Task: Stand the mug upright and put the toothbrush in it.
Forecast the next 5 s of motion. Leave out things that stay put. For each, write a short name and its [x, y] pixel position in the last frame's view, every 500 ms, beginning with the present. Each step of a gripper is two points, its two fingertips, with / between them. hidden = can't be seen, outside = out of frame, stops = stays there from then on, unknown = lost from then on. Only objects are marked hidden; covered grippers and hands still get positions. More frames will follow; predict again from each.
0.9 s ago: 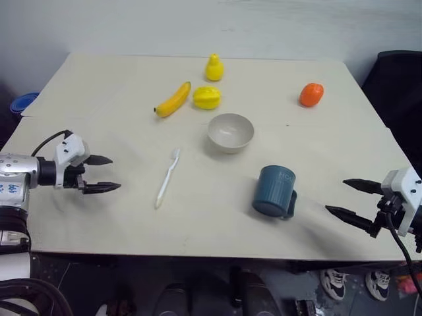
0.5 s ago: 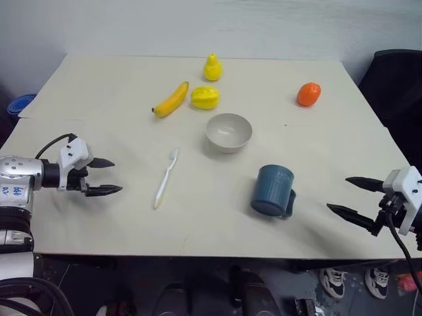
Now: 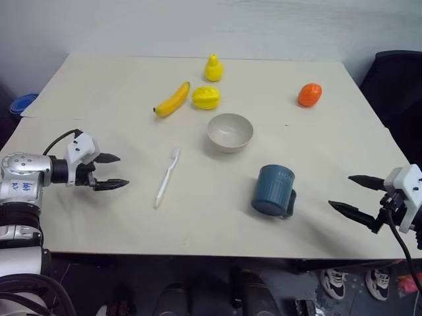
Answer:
beige bowl: [230, 133] [226, 132] [224, 128] [225, 121] [342, 80] [392, 202] [388, 226] [392, 230] [392, 226] stops
blue mug: [274, 191] [271, 190] [270, 190] [266, 186] [282, 192] [278, 191] [278, 191] [278, 191] [277, 191] [274, 190] [269, 191]
white toothbrush: [167, 178] [164, 179] [160, 179] [158, 179] [171, 178] [171, 178] [171, 178] [171, 178] [170, 178] [166, 178] [166, 178]
left gripper: [121, 159]/[129, 182] [139, 135]/[143, 163] [141, 128]/[143, 159] [142, 132]/[145, 163] [184, 133]/[183, 164] [212, 144]/[205, 177] [221, 146]/[212, 178] [221, 149]/[213, 180] [220, 148]/[211, 180] [222, 149]/[213, 181] [222, 150]/[214, 183]
right gripper: [348, 177]/[328, 201] [268, 140]/[258, 160] [228, 140]/[220, 155] [224, 132]/[217, 144] [328, 100]/[314, 112] [379, 207]/[364, 218] [368, 212]/[348, 223] [341, 182]/[316, 187] [313, 196]/[294, 193] [299, 200]/[289, 202] [290, 196]/[286, 201]

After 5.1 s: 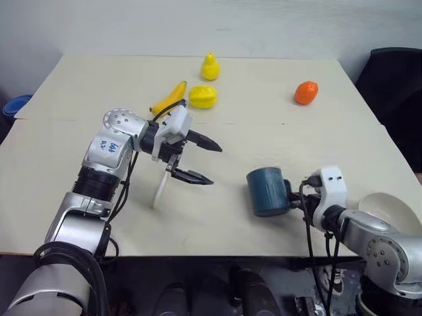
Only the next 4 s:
beige bowl: [392, 226] [392, 226] [392, 226] [392, 226] [392, 226] [392, 228] [395, 234] stops
blue mug: [268, 192] [246, 136] [246, 147] [245, 158] [245, 167] [247, 167] [255, 169] stops
white toothbrush: [166, 178] [166, 178] [166, 178] [166, 178] [166, 178] [170, 178] [178, 172] [208, 147] [258, 127]
left gripper: [222, 151]/[214, 183] [181, 128]/[186, 157] [170, 133]/[179, 156] [159, 138]/[172, 156] [146, 147]/[165, 159] [166, 167]/[180, 172] [182, 158]/[188, 161] [209, 133]/[213, 136] [258, 115]/[263, 119]
right gripper: [289, 194]/[286, 200] [268, 130]/[267, 137] [281, 145]/[271, 156] [293, 160]/[274, 175] [303, 166]/[274, 194] [285, 165]/[267, 208] [301, 157]/[277, 194] [314, 165]/[285, 192] [334, 161]/[298, 185]

